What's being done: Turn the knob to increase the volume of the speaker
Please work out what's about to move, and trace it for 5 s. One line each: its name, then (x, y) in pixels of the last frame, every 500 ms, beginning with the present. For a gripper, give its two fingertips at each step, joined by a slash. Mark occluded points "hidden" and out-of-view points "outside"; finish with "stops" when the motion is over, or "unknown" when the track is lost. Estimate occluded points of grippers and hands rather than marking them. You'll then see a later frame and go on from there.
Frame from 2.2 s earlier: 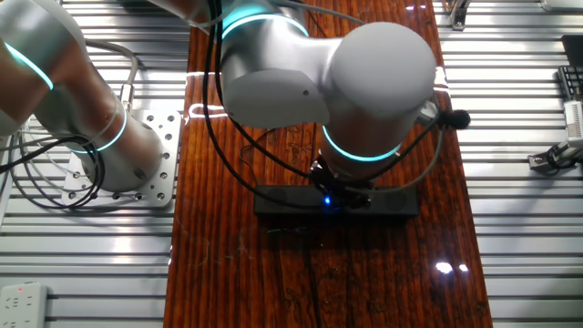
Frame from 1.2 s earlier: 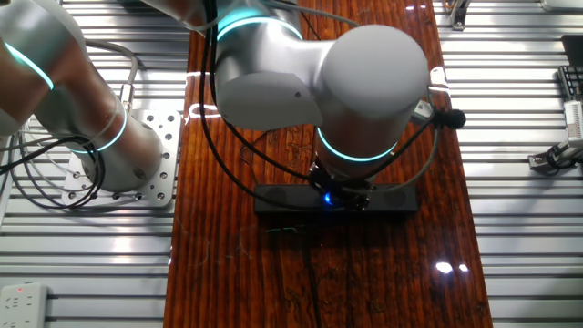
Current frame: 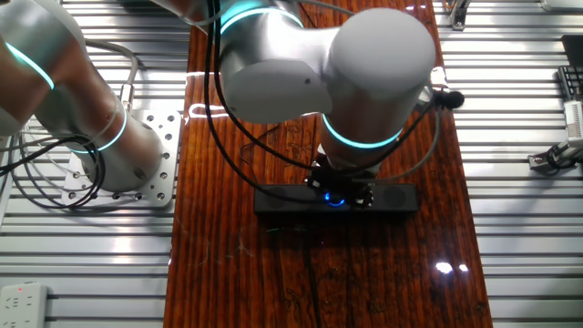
robot gripper: (321, 188)/(352, 198) (320, 190)/(351, 192) (319, 193)/(351, 187) (322, 198)/(351, 186) (321, 200)/(349, 187) (322, 197)/(350, 185) stops

